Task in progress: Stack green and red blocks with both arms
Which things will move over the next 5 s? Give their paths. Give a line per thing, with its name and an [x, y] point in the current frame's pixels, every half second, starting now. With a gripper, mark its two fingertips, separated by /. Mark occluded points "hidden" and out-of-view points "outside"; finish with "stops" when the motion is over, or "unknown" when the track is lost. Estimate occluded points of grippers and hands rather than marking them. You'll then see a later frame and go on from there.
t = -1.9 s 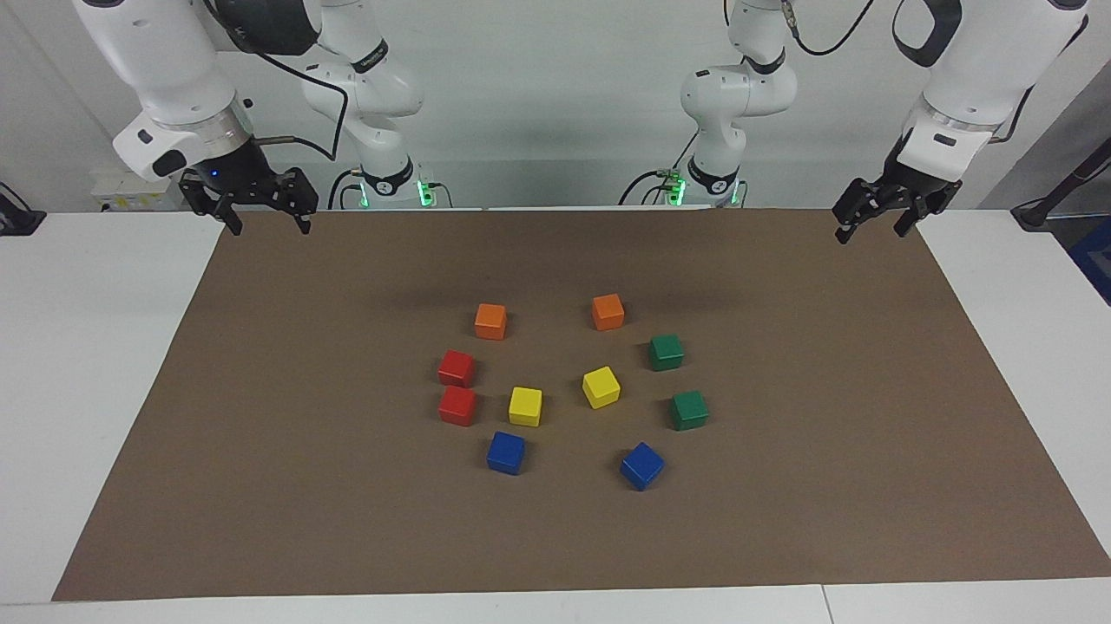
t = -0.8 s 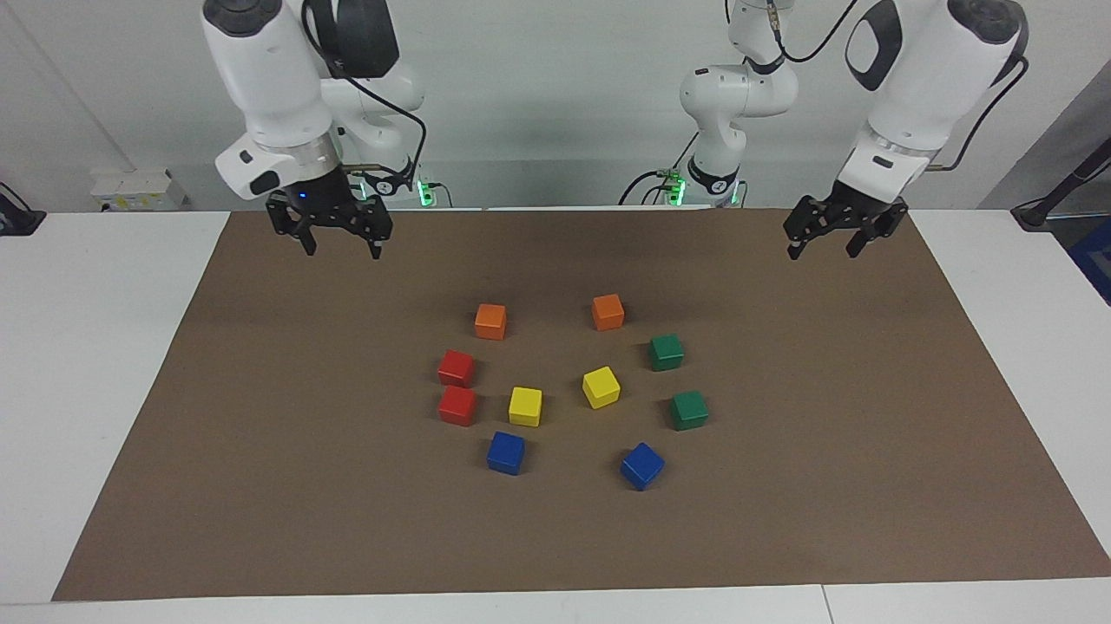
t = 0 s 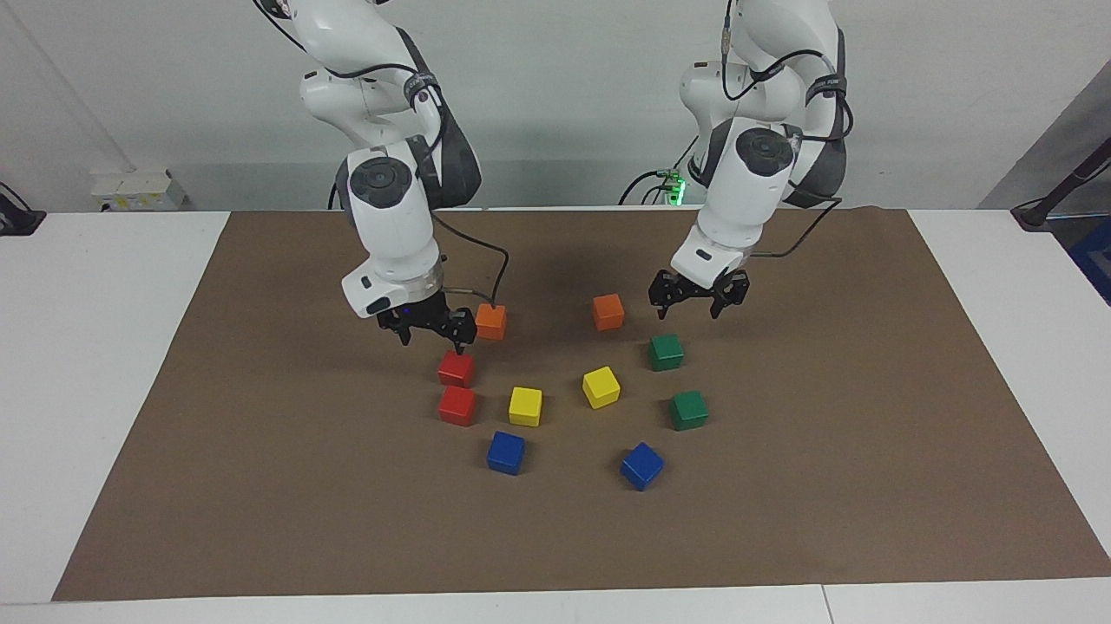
red block: [457, 369] [457, 369] [456, 369] [455, 369] [423, 371] [341, 382] [296, 395] stops
green block: [665, 352] [665, 352] [665, 352] [665, 352] [692, 356] [795, 353] [869, 349] [865, 356] stops
robot's left gripper: [663, 317]/[712, 316] [646, 334]/[691, 330] [637, 354]/[679, 345] [638, 360]/[680, 352] [654, 364]/[678, 360] [793, 365]/[819, 360] [853, 353]/[877, 352] [849, 361]/[874, 360] [843, 360]/[886, 362] [874, 355]/[922, 359] [733, 366]/[784, 362]
robot's right gripper: [409, 342]/[458, 351] [416, 356]/[464, 365] [434, 368]/[479, 378] [440, 372]/[476, 380] [434, 366]/[461, 372] [308, 389]/[340, 386] [284, 400]/[314, 396] [272, 397]/[302, 393] [276, 397]/[305, 393] [275, 398]/[307, 394] [252, 369]/[307, 362]

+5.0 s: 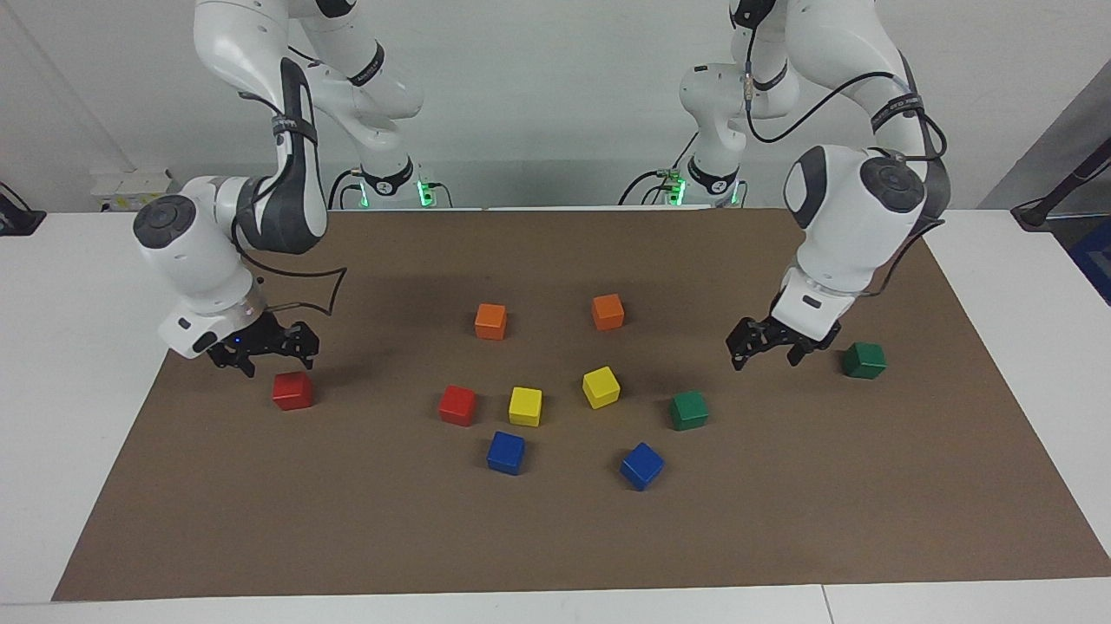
red block: [457, 406] [457, 406] [457, 406] [457, 406] [457, 406] [457, 406] [456, 406] [450, 405] [410, 391] [293, 375] [281, 377]
green block: [689, 409] [689, 409] [689, 409] [689, 409] [691, 411] [699, 410] [792, 387] [882, 350] stops
robot's left gripper: [741, 366]/[792, 361] [680, 407]/[730, 401] [683, 423]/[731, 417] [676, 421]/[722, 414] [673, 424]/[716, 418] [682, 424]/[709, 420] [779, 397]/[809, 392] [862, 357]/[893, 359] stops
robot's right gripper: [254, 373]/[308, 366] [322, 355]/[381, 358] [396, 376]/[449, 386] [408, 394]/[457, 407] [425, 405]/[474, 417] [429, 408]/[476, 419] [431, 407]/[477, 417] [438, 407]/[467, 414] [397, 393]/[428, 397] [277, 377]/[312, 374] [256, 388]/[289, 384]

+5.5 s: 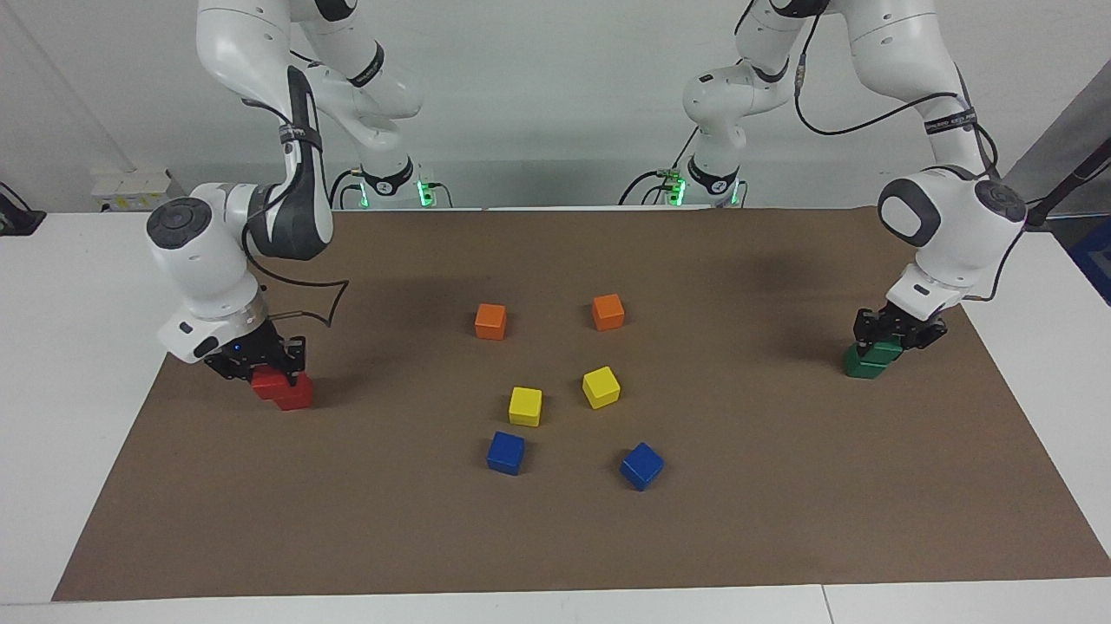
robot's left gripper: [866, 354]/[894, 357] [870, 356]/[898, 359] [868, 357]/[896, 360] [862, 356]/[903, 360] [866, 354]/[916, 359] [885, 336]/[940, 342] [864, 293]/[917, 291] [873, 252]/[927, 248] [865, 220]/[919, 216] stops
robot's right gripper: [259, 386]/[292, 382] [265, 382]/[296, 379] [265, 383]/[297, 380] [267, 384]/[299, 380] [269, 384]/[300, 381] [268, 383]/[299, 380] [267, 385]/[299, 382] [258, 382]/[307, 378] [255, 382]/[308, 377] [243, 366]/[300, 361] [258, 269]/[320, 267]

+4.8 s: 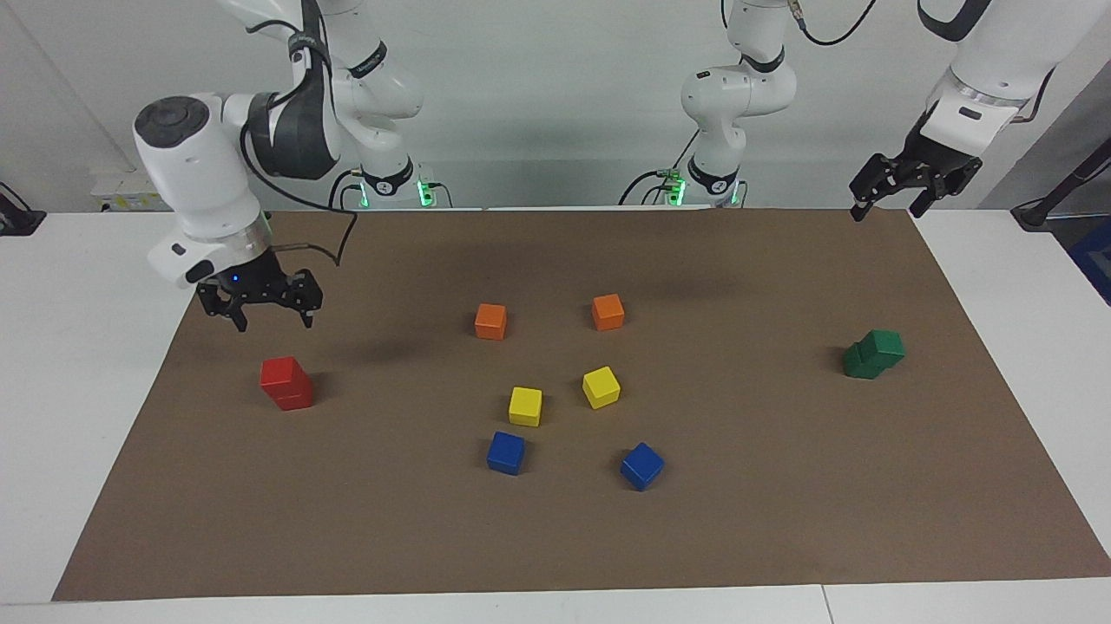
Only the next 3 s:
robot's right gripper: [246, 326]/[307, 323] [258, 222]/[322, 220] [256, 209]/[317, 208] [251, 226]/[309, 225] [247, 227]/[307, 225] [244, 228]/[304, 225] [235, 227]/[294, 225]

